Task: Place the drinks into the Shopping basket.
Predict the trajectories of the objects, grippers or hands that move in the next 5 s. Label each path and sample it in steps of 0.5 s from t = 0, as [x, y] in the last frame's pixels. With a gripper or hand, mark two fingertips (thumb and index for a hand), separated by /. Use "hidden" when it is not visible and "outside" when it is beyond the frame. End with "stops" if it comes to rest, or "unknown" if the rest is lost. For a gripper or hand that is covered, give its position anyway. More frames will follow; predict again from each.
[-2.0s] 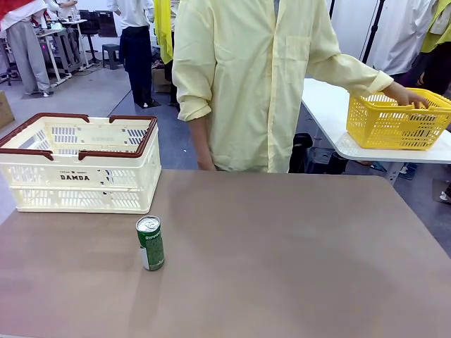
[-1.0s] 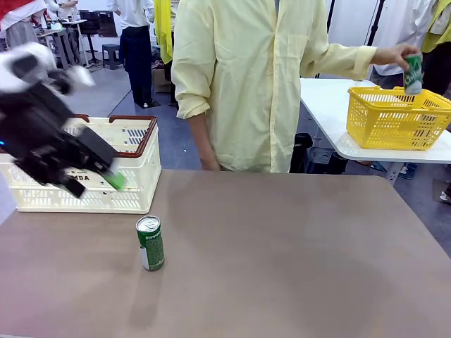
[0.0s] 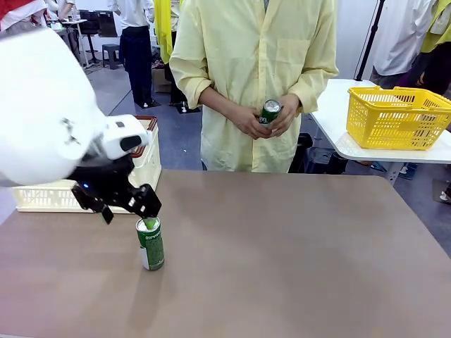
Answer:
green drink can: [150, 243] [150, 243] [150, 243] [150, 243] [150, 243] [150, 243] [150, 243] [149, 244] [137, 214] [106, 146] [95, 109]
green and white soda can: [269, 115] [318, 172] [357, 218] stops
hand on the left: [261, 115]/[271, 133] [240, 144]/[242, 155] [221, 167]/[216, 173] [208, 169]/[203, 177] [201, 170]/[196, 180] [195, 170]/[189, 180] [186, 173]/[180, 183] [188, 172]/[183, 182] [183, 171]/[178, 182] [182, 171]/[177, 182] [195, 172]/[189, 183]
hand on the right: [271, 125]/[270, 134] [315, 175]/[326, 178] [349, 215]/[372, 214] [348, 219]/[378, 218] [348, 218]/[383, 220] [330, 170]/[343, 176] [283, 171]/[289, 177] [273, 173]/[279, 181] [270, 173]/[276, 182] [270, 173]/[275, 182] [284, 167]/[286, 175]
robot's left gripper: [150, 225]/[112, 218] [169, 237]/[132, 233] [167, 231]/[131, 228] [171, 230]/[136, 227] [172, 229]/[138, 227] [167, 239]/[132, 236] [167, 240]/[132, 237] [161, 244]/[139, 242] [159, 238]/[137, 236] [112, 129]/[86, 130] [102, 99]/[81, 102]

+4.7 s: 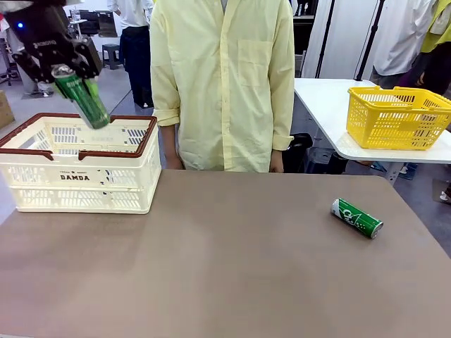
green drink can: [82, 97] [103, 117] [107, 129] [107, 140] [114, 158] [118, 172] [120, 177] stops
blue drink can: hidden hidden hidden hidden hidden hidden hidden hidden [280, 125] [249, 122] [257, 105]
hand on the left: [184, 172]/[178, 182] [202, 172]/[196, 183] [215, 173]/[209, 183] [226, 174]/[220, 183] [231, 175]/[226, 185] [228, 175]/[223, 185] [223, 174]/[218, 184] [218, 173]/[213, 183] [218, 171]/[213, 179] [238, 146]/[237, 151] [254, 104]/[263, 114]
hand on the right: [271, 172]/[276, 181] [293, 164]/[293, 171] [358, 132]/[363, 136] [417, 104]/[430, 105] [414, 114]/[430, 115] [412, 116]/[428, 118] [380, 115]/[395, 119] [329, 114]/[341, 120] [277, 115]/[286, 123] [246, 113]/[248, 124] [254, 97]/[252, 108]
robot's left gripper: [95, 94]/[70, 96] [114, 113]/[94, 116] [115, 116]/[95, 119] [117, 137]/[98, 138] [125, 162]/[106, 162] [126, 162]/[105, 162] [130, 143]/[100, 146] [88, 116]/[62, 132] outside outside outside

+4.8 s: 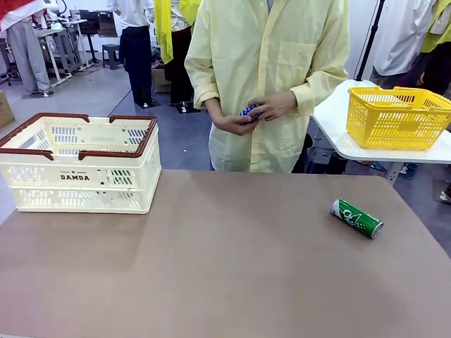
blue drink can: [250, 115] [266, 92] [267, 76] [262, 70] [254, 68] [247, 68] [240, 69] [238, 70] [237, 72] [240, 74] [244, 74]
hand on the left: [251, 118]/[259, 123] [259, 82]/[270, 102] [257, 69]/[280, 78] [252, 64]/[275, 69] [244, 63]/[266, 68] [237, 63]/[259, 68] [230, 63]/[252, 68] [227, 64]/[250, 69] [226, 65]/[250, 70] [229, 66]/[252, 74] [233, 67]/[256, 76]
hand on the right: [249, 104]/[247, 115] [262, 87]/[259, 96] [292, 170]/[296, 177] [297, 173]/[304, 180] [288, 171]/[294, 180] [285, 171]/[291, 179] [282, 170]/[288, 179] [281, 170]/[286, 179] [279, 170]/[285, 179] [281, 170]/[288, 179] [284, 170]/[290, 179]
robot's right gripper: outside outside outside/[435, 148] [442, 204]/[399, 199] [428, 208]/[387, 200] [386, 202]/[352, 194] [385, 205]/[353, 199] [369, 208]/[353, 210] [363, 210]/[355, 216] [362, 216]/[349, 223] [362, 220]/[348, 227]

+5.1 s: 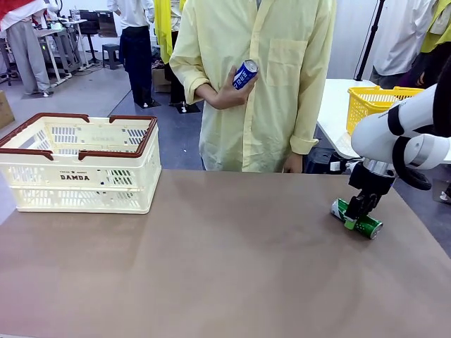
green and white soda can: [357, 218] [356, 219] [369, 201] [382, 196] [364, 201] [304, 215] [450, 186] [449, 189] [432, 196] [385, 195] [331, 203]
blue drink can: [245, 75] [245, 73] [244, 72] [244, 73] [237, 87] [216, 180] [207, 200] stops
hand on the left: [234, 67]/[256, 77] [235, 66]/[258, 74] [233, 63]/[256, 73] [233, 65]/[256, 74] [233, 80]/[252, 92] [218, 171]/[216, 189] [214, 192]/[208, 213] [216, 191]/[208, 210] [213, 189]/[205, 200] [192, 176]/[185, 187] [178, 170]/[172, 180]
hand on the right: [285, 170]/[290, 179] [285, 170]/[290, 179] [285, 170]/[290, 179] [285, 170]/[290, 179] [284, 170]/[290, 179] [285, 170]/[290, 179] [285, 170]/[291, 179] [283, 170]/[289, 179] [278, 170]/[284, 179] [263, 171]/[269, 180] [254, 171]/[261, 180]
robot's right gripper: [361, 222]/[348, 227] [359, 224]/[349, 228] [373, 210]/[357, 208] [384, 207]/[367, 199] [363, 212]/[345, 204] [312, 221]/[291, 214] outside/[448, 193] outside [430, 206]/[409, 194] [344, 209]/[325, 200] [336, 211]/[317, 203]

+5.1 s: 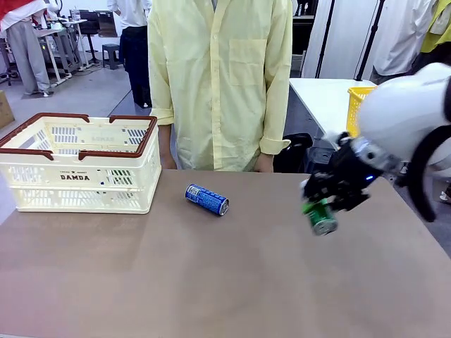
green and white soda can: [319, 207] [261, 256] [246, 254] stops
hand on the left: [177, 171]/[171, 181] [180, 172]/[174, 182] [179, 172]/[173, 182] [205, 173]/[200, 183] [229, 175]/[224, 184] [231, 174]/[226, 184] [221, 171]/[215, 181] [201, 170]/[195, 180] [183, 172]/[177, 182] [183, 172]/[177, 182] [194, 172]/[189, 182]
hand on the right: [254, 171]/[261, 180] [256, 173]/[263, 182] [266, 170]/[271, 179] outside outside outside [300, 178]/[305, 187] [284, 177]/[289, 187] [264, 177]/[269, 186] [263, 176]/[269, 185] [276, 175]/[282, 184]
robot's left gripper: outside outside outside outside outside outside outside outside outside outside [37, 137]/[18, 172]
robot's right gripper: [318, 218]/[299, 212] [266, 262]/[247, 262] [251, 260]/[233, 260] [250, 261]/[226, 260] [256, 256]/[226, 253] [257, 252]/[226, 247] [297, 232]/[267, 221] outside outside outside outside

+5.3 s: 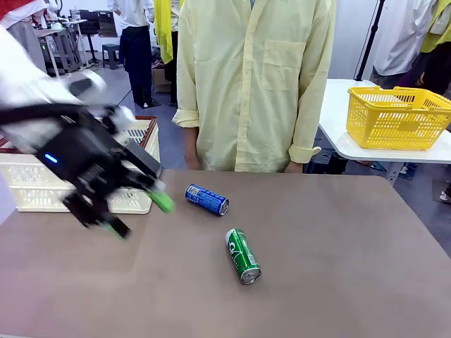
green and white soda can: [243, 256] [243, 256] [243, 256] [243, 256] [243, 256] [243, 256] [243, 256] [243, 256] [243, 256] [240, 245] [236, 230]
hand on the left: [202, 172]/[196, 182] [203, 172]/[197, 182] outside outside outside outside [194, 172]/[189, 182] [183, 172]/[178, 182] outside outside outside
hand on the right: [284, 175]/[290, 184] [285, 173]/[291, 182] [285, 173]/[291, 182] [285, 173]/[291, 182] [284, 173]/[291, 182] [284, 173]/[290, 182] [277, 174]/[283, 183] outside [268, 176]/[274, 185] [272, 177]/[278, 186] [278, 177]/[284, 187]
robot's left gripper: [158, 203]/[120, 228] [202, 228]/[161, 249] [234, 242]/[187, 255] [277, 249]/[232, 255] [272, 250]/[233, 252] [273, 246]/[235, 244] [266, 239]/[230, 243] [262, 246]/[228, 253] [258, 258]/[225, 265] [252, 262]/[232, 266] [242, 223]/[220, 225]

